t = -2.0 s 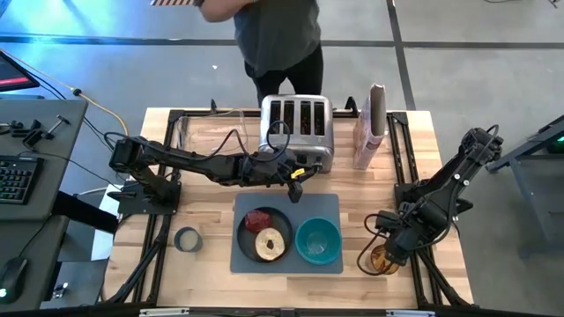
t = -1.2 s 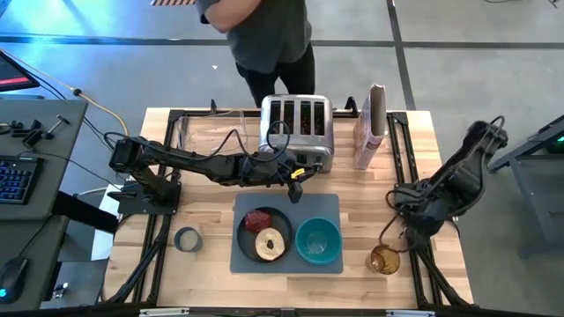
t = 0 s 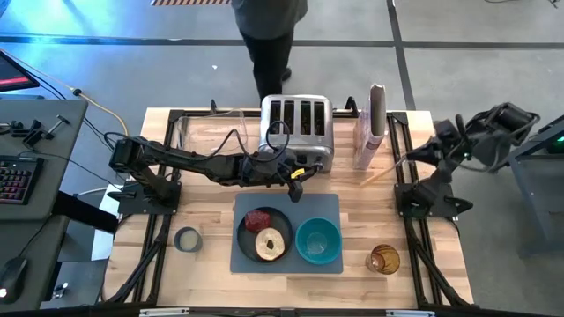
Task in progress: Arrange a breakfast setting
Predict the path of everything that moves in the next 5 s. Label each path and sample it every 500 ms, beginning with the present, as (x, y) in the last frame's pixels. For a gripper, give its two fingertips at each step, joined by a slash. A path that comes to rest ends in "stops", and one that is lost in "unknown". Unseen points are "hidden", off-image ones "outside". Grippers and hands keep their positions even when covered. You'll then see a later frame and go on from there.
wooden-handled metal spoon: (384, 172) (382, 194) (370, 206) (356, 201) (345, 198) (345, 216) (358, 232) (352, 241) (351, 243) stops
robot's right gripper: (406, 158)/(406, 158) (404, 171)/(404, 171) (385, 195)/(385, 195) (379, 187)/(379, 187) (363, 177)/(363, 177) (359, 198)/(359, 198) (358, 217)/(358, 217) (351, 224)/(351, 224) (349, 224)/(349, 224) stops

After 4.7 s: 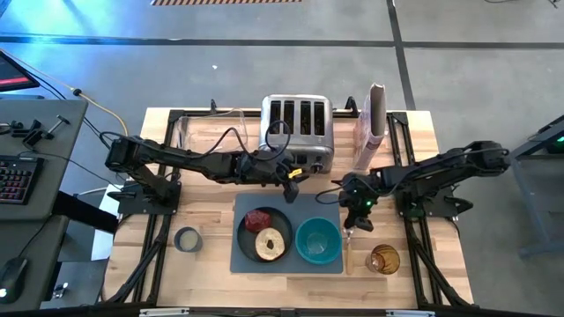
robot's right gripper: (346, 227)/(346, 227) (346, 225)/(346, 225) (345, 222)/(345, 219) (346, 223)/(347, 217) (352, 221)/(352, 216) (362, 220)/(364, 215) (360, 197)/(365, 194) (355, 185)/(361, 183) (355, 176)/(364, 175) (356, 162)/(370, 162) (358, 154)/(373, 152)

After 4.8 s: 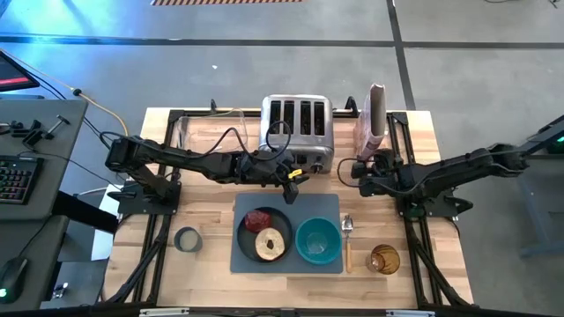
pink cereal bag: (369, 128) (370, 127) (370, 127) (370, 126) (373, 124) (379, 117) (387, 102) (391, 107) (374, 132) (355, 166) (344, 195)
robot's left gripper: (307, 173)/(309, 177) (307, 173)/(309, 177) (307, 173)/(309, 177) (307, 173)/(309, 177) (310, 170)/(312, 174) (310, 170)/(312, 174) (310, 170)/(312, 173) (307, 167)/(309, 170) (298, 155)/(300, 159) (284, 158)/(286, 162) (282, 161)/(284, 165)
robot's right gripper: (356, 156)/(371, 155) (359, 152)/(375, 150) (362, 151)/(371, 150) (366, 152)/(367, 152) (373, 151)/(373, 151) (380, 144)/(380, 144) (394, 130)/(394, 130) (409, 128)/(409, 128) (399, 146)/(399, 146) (383, 169)/(383, 169) (380, 189)/(380, 189)

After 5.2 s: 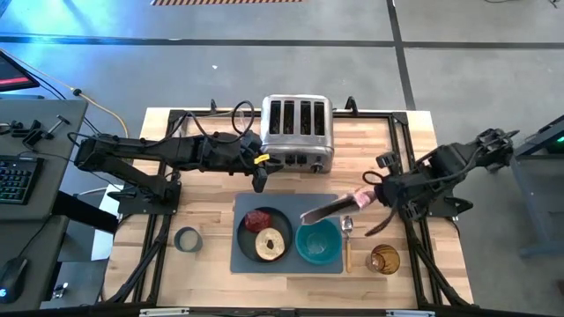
pink cereal bag: (341, 205) (345, 198) (350, 180) (356, 170) (354, 174) (348, 182) (342, 190) (338, 194) stops
robot's right gripper: (378, 193)/(378, 193) (373, 185)/(373, 185) (369, 169)/(369, 169) (372, 159)/(372, 159) (370, 159)/(370, 159) (360, 169)/(360, 169) (355, 183)/(355, 183) stops

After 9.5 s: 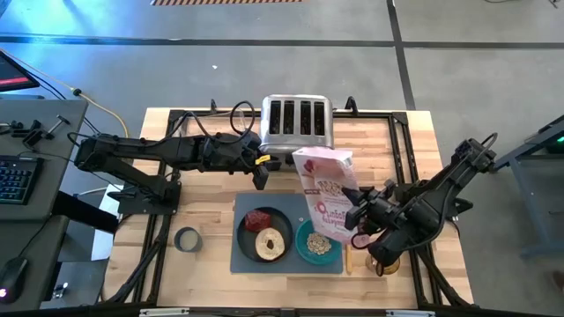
pink cereal bag: (330, 195) (330, 193) (330, 191) (329, 195) (331, 193) (338, 192) (333, 192) (331, 199) (332, 198) (336, 193) (344, 188)
robot's right gripper: (344, 188)/(344, 188) (344, 184)/(344, 184) (343, 185)/(343, 185) (343, 187)/(343, 187) (346, 184)/(346, 184) (355, 180)/(355, 180) (347, 186)/(347, 186) (346, 185)/(346, 185) (346, 187)/(346, 187) (348, 185)/(348, 185) (359, 177)/(359, 177)

